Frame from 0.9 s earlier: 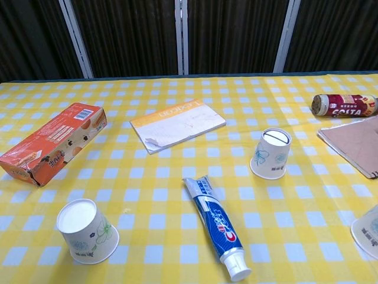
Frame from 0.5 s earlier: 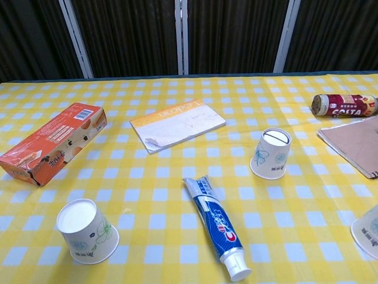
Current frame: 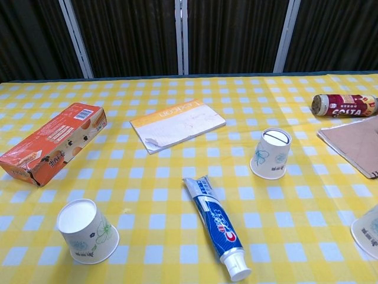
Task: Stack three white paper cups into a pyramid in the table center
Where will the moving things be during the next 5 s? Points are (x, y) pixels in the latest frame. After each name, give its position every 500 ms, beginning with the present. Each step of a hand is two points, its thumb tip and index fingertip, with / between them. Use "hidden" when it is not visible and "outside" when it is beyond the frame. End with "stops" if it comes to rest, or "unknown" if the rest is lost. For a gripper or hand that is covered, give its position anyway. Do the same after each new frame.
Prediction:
white paper cup with floral print: (88, 231) (88, 231) (90, 230) (93, 218) (132, 154) (193, 122) (215, 137) (227, 150) (230, 152) stops
left robot hand: outside (32, 231)/(89, 168) (59, 236)/(104, 188) (71, 223)/(105, 191) (112, 157)/(139, 129) (181, 121)/(201, 96) (206, 135)/(225, 114) (220, 147)/(241, 122) (197, 148)/(230, 98) (109, 137)/(141, 72) outside

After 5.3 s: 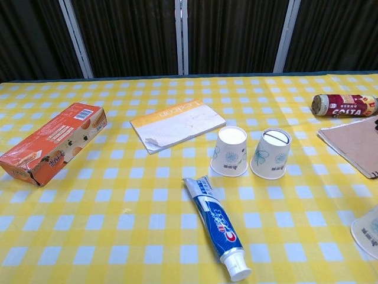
white paper cup with floral print: (377, 233) (377, 233) (377, 233) (377, 228) (369, 190) (343, 116) (269, 92) (253, 102) (255, 112) (260, 118) (263, 120)
right robot hand: outside (377, 217)/(351, 154) (377, 230)/(358, 177) (377, 229)/(370, 194) (377, 192)/(362, 165) (364, 117)/(334, 91) (283, 90)/(260, 65) (263, 100)/(244, 80) (264, 111)/(244, 93) (267, 119)/(247, 98) (280, 117)/(251, 74)

